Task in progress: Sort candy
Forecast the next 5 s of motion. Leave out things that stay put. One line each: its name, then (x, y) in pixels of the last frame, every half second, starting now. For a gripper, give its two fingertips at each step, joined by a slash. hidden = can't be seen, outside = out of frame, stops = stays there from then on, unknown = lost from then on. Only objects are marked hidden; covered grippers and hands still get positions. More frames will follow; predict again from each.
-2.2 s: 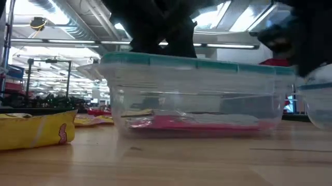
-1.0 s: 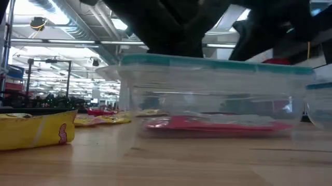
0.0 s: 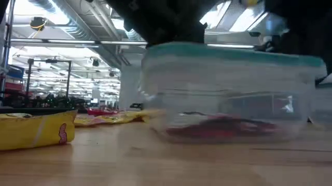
clear lidded container with red candy packet: (231, 95) (220, 96) (214, 96) (223, 96) (227, 96) (230, 95) (232, 95) (234, 93) (236, 90) (233, 92) (224, 94)
left gripper: (196, 64)/(204, 64) (201, 65)/(209, 65) (201, 65)/(209, 65) (212, 65)/(219, 65) (214, 65)/(222, 65) (213, 63)/(221, 63) (214, 63)/(221, 63) (211, 56)/(220, 56) (210, 54)/(219, 54) (210, 58)/(219, 58) (211, 67)/(220, 66)
right gripper: (312, 84)/(317, 85) (317, 65)/(324, 66) (296, 87)/(302, 88) (267, 75)/(273, 76) (256, 75)/(263, 76) (247, 73)/(254, 74) (244, 72)/(251, 73) (274, 72)/(281, 73) (314, 75)/(321, 76) (304, 68)/(310, 70) (286, 51)/(291, 53)

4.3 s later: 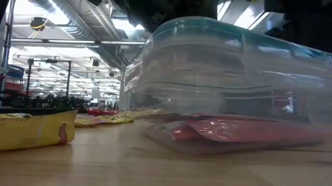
clear lidded container with red candy packet: (236, 90) (227, 93) (219, 96) (219, 99) (226, 103) (245, 105) (264, 106) stops
empty clear container with teal-rimmed lid: (196, 105) (196, 105) (196, 105) (196, 105) (196, 105) (195, 105) (195, 105) (192, 105) (190, 105) (192, 81) (156, 96)
yellow and pink candy packet: (101, 120) (101, 120) (101, 120) (101, 120) (101, 120) (101, 120) (101, 120) (101, 120) (101, 120) (100, 120) (94, 120)
left gripper: (210, 54)/(219, 54) (211, 63)/(219, 63) (212, 72)/(220, 71) outside outside outside (193, 27)/(199, 24) (185, 29)/(191, 25) (180, 28)/(186, 24) (175, 22)/(181, 19) outside
right gripper: (311, 75)/(317, 76) (293, 58)/(299, 60) (275, 41)/(280, 43) (255, 46)/(260, 48) (234, 65)/(239, 67) (256, 78)/(262, 79) (278, 91)/(285, 91) (239, 90)/(246, 91) (207, 91)/(212, 92) (208, 91)/(214, 90) (187, 65)/(193, 66)

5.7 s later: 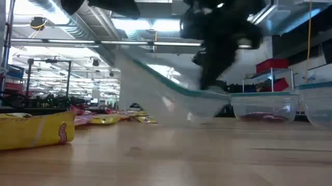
empty clear container with teal-rimmed lid: (169, 94) (262, 98) (262, 98) (262, 98) (249, 98) (173, 93) (170, 93) (165, 93) stops
left gripper: (133, 18)/(139, 15) (143, 11)/(149, 8) outside outside outside outside (208, 44)/(217, 41) (194, 58)/(203, 57) (193, 58)/(202, 57) (193, 56)/(202, 55) (197, 56)/(206, 55)
right gripper: (200, 90)/(206, 90) (257, 35)/(264, 36) (251, 43)/(257, 44) (245, 51)/(250, 52) (249, 54)/(256, 55) (240, 55)/(249, 57) (294, 91)/(308, 94) (259, 112)/(277, 117) (253, 109)/(271, 113) (270, 106)/(300, 102) (269, 108)/(293, 112)

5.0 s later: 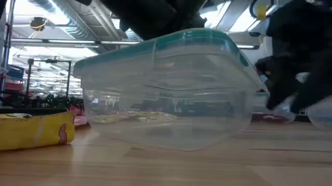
empty clear container with teal-rimmed lid: (166, 92) (171, 91) (175, 90) (179, 89) (190, 100) (190, 101) (192, 100) (205, 98) (224, 96) (230, 96) (217, 97)
left gripper: (197, 56)/(206, 55) (200, 55)/(209, 53) (202, 53)/(210, 52) (202, 53)/(211, 52) (208, 70)/(216, 69) (208, 71)/(216, 70) (207, 70)/(215, 68) (202, 68)/(210, 66) (190, 65)/(198, 63) (179, 63)/(188, 61) (185, 64)/(193, 62)
right gripper: (269, 108)/(293, 112) (281, 81)/(314, 81) (289, 65)/(327, 64) (290, 65)/(327, 66) (315, 60)/(331, 63) (272, 74)/(294, 70) (245, 73)/(254, 75) (261, 74)/(269, 75) (297, 70)/(305, 70) (323, 68)/(330, 70) (326, 78)/(331, 81)

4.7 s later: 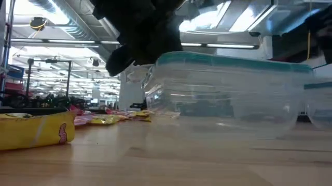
empty clear container with teal-rimmed lid: (227, 96) (211, 97) (201, 97) (202, 97) (207, 97) (206, 98) (205, 98) (207, 98) (208, 97) (210, 97) (194, 100)
left gripper: (175, 63)/(184, 61) (191, 65)/(200, 63) (202, 67)/(211, 65) (206, 68)/(215, 66) (209, 68)/(217, 66) (210, 68)/(219, 66) (212, 69)/(221, 67) (213, 68)/(222, 66) (214, 68)/(222, 65) (214, 67)/(223, 65) (210, 65)/(217, 63)
right gripper: (324, 71)/(331, 73) (327, 83)/(331, 86) (298, 94)/(302, 98) (269, 89)/(274, 93) (283, 72)/(288, 76) (273, 95)/(278, 102) (262, 99)/(265, 105) (267, 94)/(270, 98) (267, 97)/(271, 101) (267, 101)/(272, 104) (262, 93)/(286, 95)

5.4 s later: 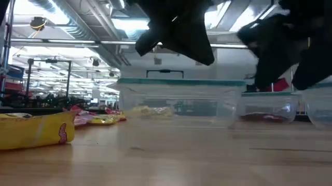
empty clear container with teal-rimmed lid: (181, 103) (183, 103) (201, 103) (206, 101) (211, 99) (215, 97) (224, 94) (239, 95) (232, 95) stops
left gripper: (206, 65)/(213, 61) (183, 82)/(190, 81) (200, 82)/(208, 81) (202, 77)/(210, 75) (204, 71)/(212, 70) (205, 66)/(214, 64) (198, 62)/(207, 60) (200, 61)/(209, 59) (232, 54)/(241, 51) (232, 58)/(241, 56) (231, 63)/(240, 61)
right gripper: (258, 87)/(297, 88) (244, 107)/(254, 115) (243, 101)/(245, 105) (252, 91)/(256, 95) (261, 82)/(266, 85) (270, 72)/(276, 75) (292, 75)/(298, 79) (324, 90)/(329, 96) (318, 101)/(323, 107) (311, 105)/(316, 110) (305, 108)/(309, 114)

